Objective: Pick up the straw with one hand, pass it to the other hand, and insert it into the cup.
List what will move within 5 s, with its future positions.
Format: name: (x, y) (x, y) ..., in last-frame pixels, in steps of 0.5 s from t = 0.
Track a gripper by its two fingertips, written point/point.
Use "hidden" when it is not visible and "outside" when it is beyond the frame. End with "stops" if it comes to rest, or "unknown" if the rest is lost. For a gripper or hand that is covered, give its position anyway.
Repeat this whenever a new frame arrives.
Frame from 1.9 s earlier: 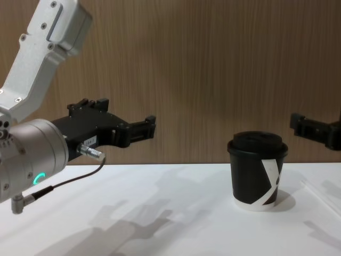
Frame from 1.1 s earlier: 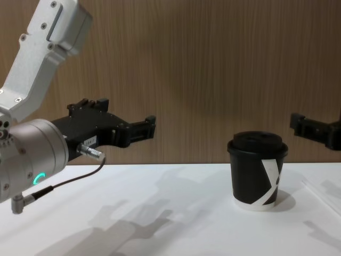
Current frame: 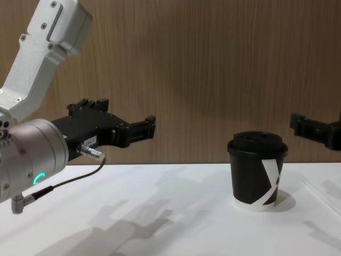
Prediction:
right gripper: (294, 122)/(340, 111) (313, 133)/(340, 122) (322, 151)/(340, 141) (325, 173)/(340, 163) (329, 200)/(340, 190) (332, 213)/(340, 202) (333, 216)/(340, 205) (332, 220)/(340, 210) (332, 222)/(340, 212) (333, 226)/(340, 215) (335, 230)/(340, 219)

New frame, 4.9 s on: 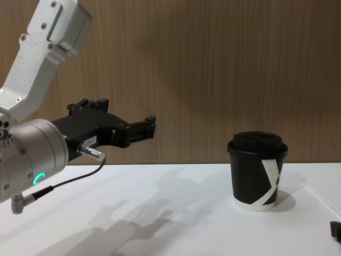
white straw: (327, 202) (327, 202) (321, 203) (316, 204) (318, 198) (327, 157) (330, 98) (320, 46) (304, 20) (291, 12) (285, 8)
right gripper: (334, 230)/(340, 219) (338, 230)/(340, 221) outside outside outside outside outside outside outside (322, 35)/(326, 34) (312, 28)/(315, 27)

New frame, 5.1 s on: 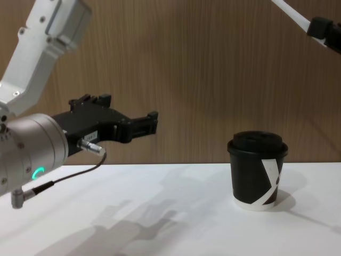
white straw: (284, 7) (283, 7) (283, 6) (283, 6) (283, 6) (283, 6) (283, 6) (283, 6) (272, 10) (266, 16) (264, 18)
left gripper: (107, 101)/(155, 122) (125, 73)/(174, 86) (159, 31)/(203, 33) (187, 7)/(228, 4) (209, 7)/(249, 0) (226, 9)/(267, 0) (235, 12)/(277, 0) (242, 20)/(284, 0) (251, 18)/(278, 0) (257, 14)/(270, 4) (258, 13)/(267, 7)

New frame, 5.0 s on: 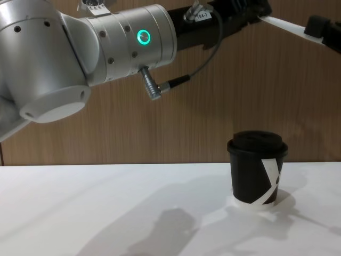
white straw: (264, 18) (260, 19) (258, 20) (258, 20) (258, 20) (255, 30) (257, 39) (262, 45) (266, 49) (268, 52) (266, 57)
left gripper: (258, 13)/(267, 7) (259, 12)/(264, 9) (259, 12)/(263, 10) (259, 12)/(263, 10) (259, 12)/(263, 10) (257, 25)/(261, 23) (259, 38)/(263, 36) (265, 46)/(269, 45) (270, 52)/(274, 52) (271, 59)/(275, 59) (269, 66)/(273, 66)
right gripper: (309, 26)/(312, 25) (302, 26)/(314, 22) (294, 26)/(316, 20) (293, 29)/(325, 21) (309, 35)/(340, 27) (316, 38)/(340, 31) (319, 40)/(340, 32) stops

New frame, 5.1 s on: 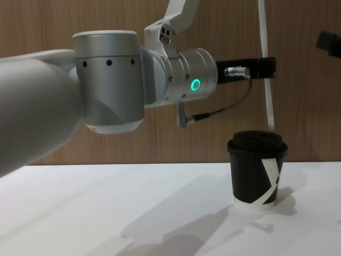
white straw: (265, 58) (264, 63) (263, 66) (262, 70) (261, 93) (267, 123) (269, 130) stops
left gripper: (269, 67)/(272, 67) (267, 72)/(271, 72) (266, 77)/(270, 77) (265, 82)/(269, 82) (258, 84)/(271, 84) (245, 84)/(280, 85) (233, 85)/(288, 86) (226, 77)/(281, 78) (222, 57)/(271, 59) (211, 38)/(262, 41) (199, 26)/(251, 30)
right gripper: (320, 40)/(340, 33) (320, 40)/(340, 33) (320, 40)/(340, 33) (320, 40)/(340, 33) (320, 40)/(340, 33) (320, 40)/(340, 33) (319, 38)/(340, 31) (302, 20)/(340, 19) (280, 3)/(332, 10) (275, 0)/(325, 5) (278, 0)/(329, 2)

